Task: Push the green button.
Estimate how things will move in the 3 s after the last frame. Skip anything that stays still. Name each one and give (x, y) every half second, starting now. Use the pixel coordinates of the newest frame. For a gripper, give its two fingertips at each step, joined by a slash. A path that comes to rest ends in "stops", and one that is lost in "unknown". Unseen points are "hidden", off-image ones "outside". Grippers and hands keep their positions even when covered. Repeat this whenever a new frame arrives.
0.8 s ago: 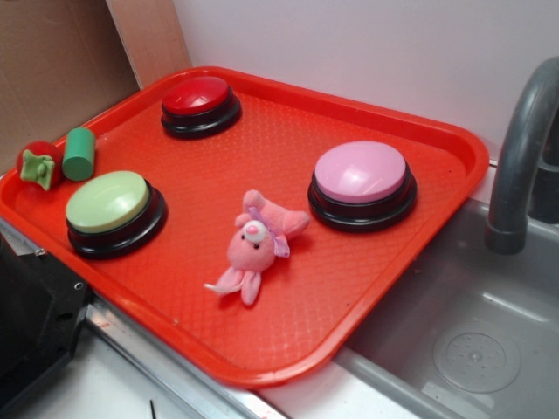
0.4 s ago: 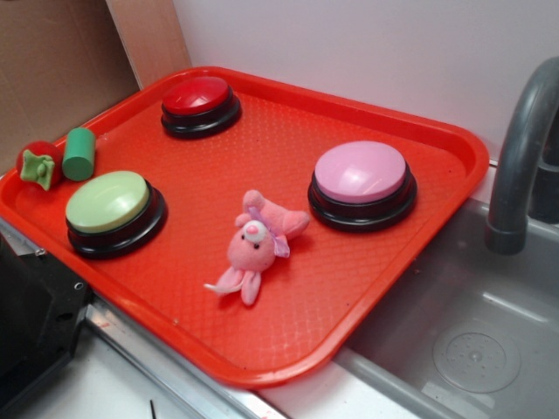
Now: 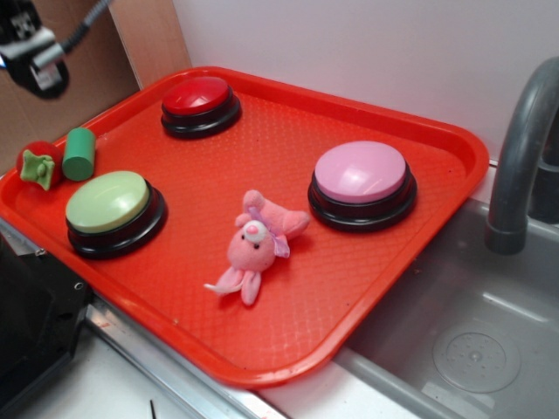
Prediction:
robot's right gripper: (21, 66)/(61, 85) (71, 150)/(104, 174) (93, 180)/(122, 208) (105, 180)/(134, 208) (96, 157)/(126, 183) (85, 137)/(118, 162) (74, 116)/(108, 140)

